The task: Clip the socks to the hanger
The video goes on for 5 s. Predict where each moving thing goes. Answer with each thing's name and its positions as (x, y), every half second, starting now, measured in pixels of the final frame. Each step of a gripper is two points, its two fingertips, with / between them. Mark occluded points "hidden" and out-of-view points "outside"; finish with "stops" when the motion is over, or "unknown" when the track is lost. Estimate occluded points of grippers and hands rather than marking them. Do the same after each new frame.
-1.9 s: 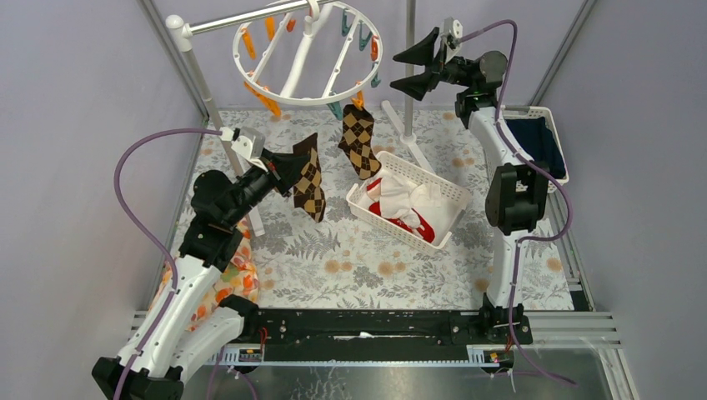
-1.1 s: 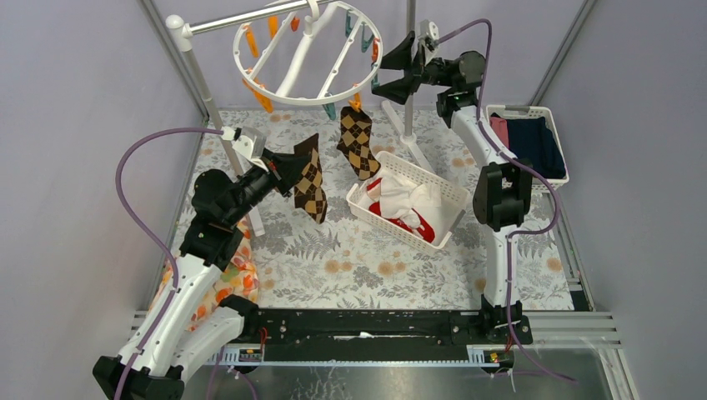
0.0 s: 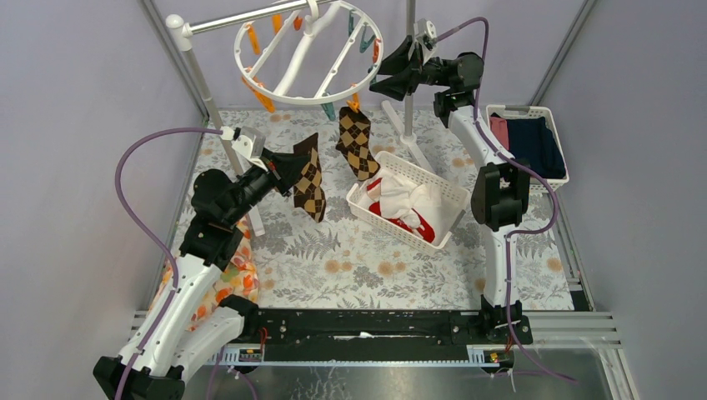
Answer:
white round clip hanger: (308, 53) (309, 52) (307, 52) (306, 57) (313, 51) (303, 54) (306, 53) (309, 51) (314, 48) (320, 46) (324, 45)
brown argyle sock: (309, 178) (309, 178) (318, 183) (341, 191) (372, 184) (369, 155) stops
brown argyle sock: (356, 144) (355, 145) (354, 148) (359, 141) (341, 147) (348, 145) (338, 148) (345, 150) (343, 150) (338, 150) (334, 149)
robot's left gripper: (308, 154)/(308, 154) (309, 155)/(309, 155) (318, 159)/(318, 159) (344, 168)/(344, 168) (371, 155)/(371, 155) (370, 134)/(370, 134) (365, 128)/(365, 128) stops
robot's right gripper: (368, 89)/(367, 73) (368, 84)/(367, 73) (367, 87)/(367, 79) (369, 82)/(369, 77) (362, 85)/(363, 81) (359, 84)/(361, 81) (356, 85)/(359, 83) stops

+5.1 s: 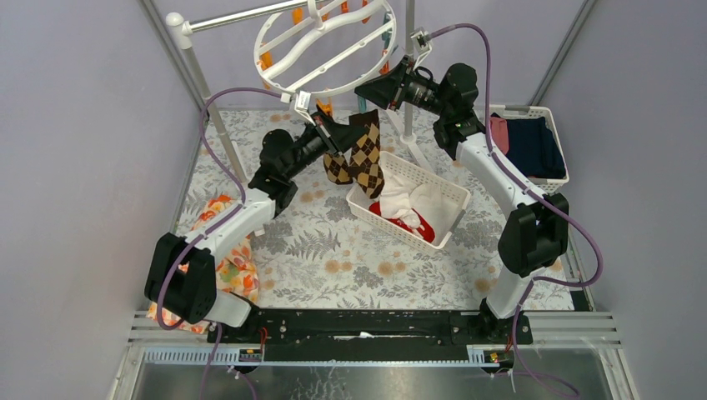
brown argyle sock: (367, 152) (363, 149) (362, 146) (362, 146) (355, 149) (349, 151) (351, 151) (356, 145) (362, 139) (365, 135) (367, 133)
brown argyle sock: (335, 149) (337, 150) (335, 150) (338, 149) (337, 149) (317, 153) (318, 149) (326, 147) (334, 150) (340, 148) (342, 147)
robot's left gripper: (362, 126)/(362, 126) (359, 121)/(359, 121) (357, 118)/(357, 118) (357, 117)/(357, 117) (350, 122)/(359, 121) (325, 142)/(344, 146) (299, 158)/(325, 170) (291, 184)/(318, 197) (289, 190)/(317, 204) (312, 204)/(332, 211) (327, 211)/(339, 215)
robot's right gripper: (355, 89)/(357, 87) (354, 90)/(356, 88) (354, 90)/(356, 88) (353, 92)/(357, 86) (358, 99)/(369, 88) (378, 125)/(392, 112) (385, 152)/(402, 134) (387, 173)/(403, 154) (386, 182)/(402, 163) (388, 185)/(404, 167) (389, 189)/(405, 174)

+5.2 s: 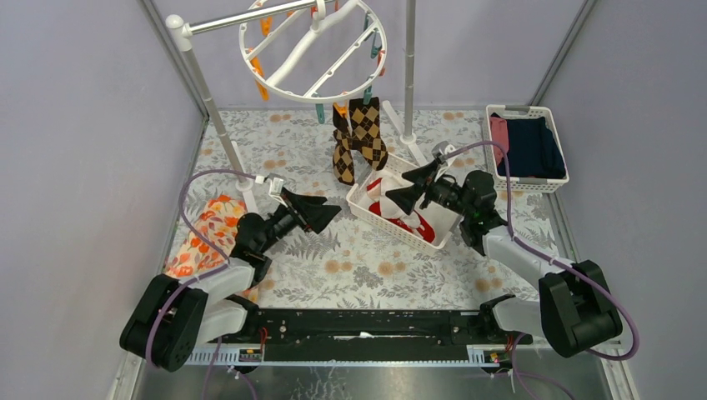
brown argyle sock: (368, 133) (366, 134) (363, 136) (360, 138) (357, 141) (362, 141) (371, 139) (381, 132) (383, 122) (379, 120) (374, 123)
brown argyle sock: (342, 147) (342, 147) (340, 148) (337, 149) (334, 150) (343, 147) (356, 144) (370, 138) (376, 132) (374, 134) (366, 139)
robot's left gripper: (325, 197)/(338, 204) (317, 189)/(329, 201) (306, 181)/(323, 194) (304, 189)/(323, 200) (303, 190)/(323, 200) (304, 191)/(324, 201) (305, 192)/(325, 202) (310, 193)/(328, 204) (313, 196)/(330, 207) stops
robot's right gripper: (386, 192)/(401, 175) (362, 176)/(375, 147) (353, 178)/(367, 146) (336, 157)/(351, 132) (329, 139)/(340, 126) (337, 126)/(339, 124) (357, 112)/(358, 111) (381, 113)/(384, 111) (398, 113)/(409, 107) (391, 123)/(403, 114) (367, 137)/(375, 126)

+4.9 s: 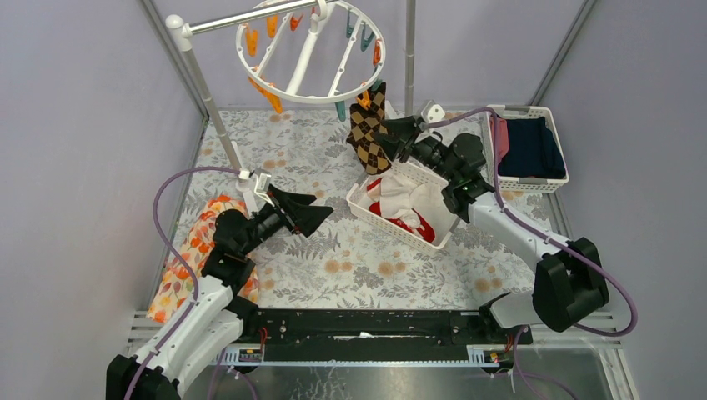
brown argyle sock: (373, 123) (375, 124) (380, 120) (386, 115) (383, 115) (379, 116) (375, 118) stops
brown argyle sock: (368, 138) (361, 141) (368, 131) (380, 118) (378, 120) (373, 124) (369, 128) (364, 132) stops
robot's left gripper: (316, 197)/(332, 207) (316, 197)/(332, 207) (315, 196)/(331, 207) (314, 196)/(330, 207) (314, 196)/(330, 207) (315, 197)/(331, 207) (331, 196)/(338, 203) (350, 200)/(363, 221) (339, 214)/(357, 233) stops
robot's right gripper: (371, 133)/(380, 121) (354, 131)/(362, 121) (370, 104)/(382, 98) (391, 84)/(405, 79) (382, 98)/(397, 91) (383, 116)/(400, 104) (397, 178)/(421, 157) (397, 202)/(418, 182) (395, 201)/(417, 186) (395, 184)/(420, 176) (400, 195)/(410, 194)

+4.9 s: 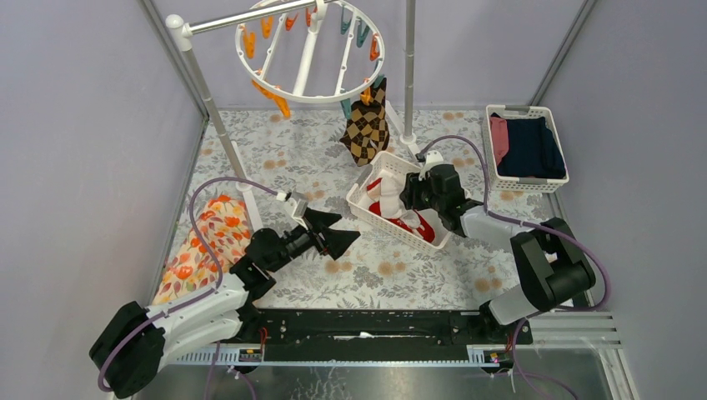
white sock: (394, 200) (394, 200) (396, 193) (394, 192) (387, 197) (382, 204) (377, 214) (373, 223) (365, 229) (356, 235) (345, 244)
robot's left gripper: (342, 217)/(359, 232) (341, 218)/(356, 233) (342, 220)/(357, 235) (346, 223)/(360, 237) (360, 227)/(363, 227) (352, 225)/(348, 212) (361, 227)/(354, 209) (368, 220)/(362, 207) (361, 204)/(361, 204) (363, 208)/(363, 208) (357, 238)/(357, 238)
robot's right gripper: (400, 196)/(411, 193) (398, 196)/(405, 195) (403, 184)/(403, 184) (403, 173)/(403, 173) (397, 182)/(397, 181) (389, 192)/(390, 191) (386, 202)/(387, 202) (384, 212)/(384, 212) (387, 233)/(391, 214) stops

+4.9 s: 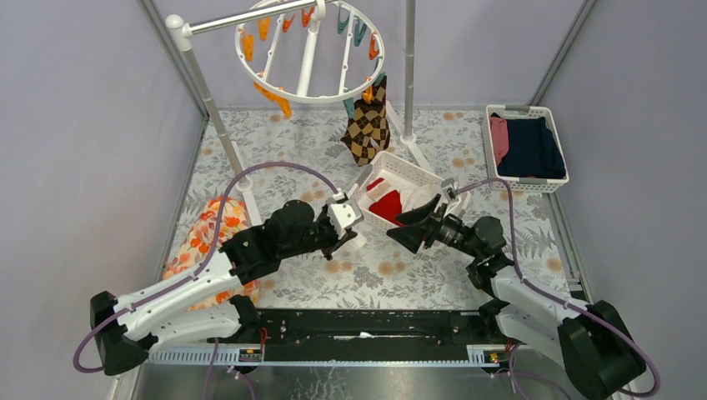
white sock: (349, 240) (325, 265) (332, 263) (343, 236) (350, 233) (351, 232) (363, 223) (369, 236) (371, 254) (365, 262) (351, 266)
robot's left gripper: (357, 234)/(357, 234) (349, 249)/(349, 249) (345, 238)/(345, 238) (352, 212)/(352, 212) (361, 214)/(361, 214) (359, 218)/(359, 218) (352, 233)/(358, 234) (348, 224)/(345, 227) (354, 226)/(351, 227) (358, 228)/(358, 228) (351, 226)/(351, 226)
robot's right gripper: (387, 231)/(394, 217) (371, 230)/(373, 227) (373, 229)/(377, 220) (363, 249)/(372, 226) (360, 237)/(373, 211) (364, 222)/(369, 212) (373, 213)/(373, 213) (375, 228)/(375, 228) (372, 236)/(372, 236) (371, 244)/(374, 233) (376, 252)/(390, 216)

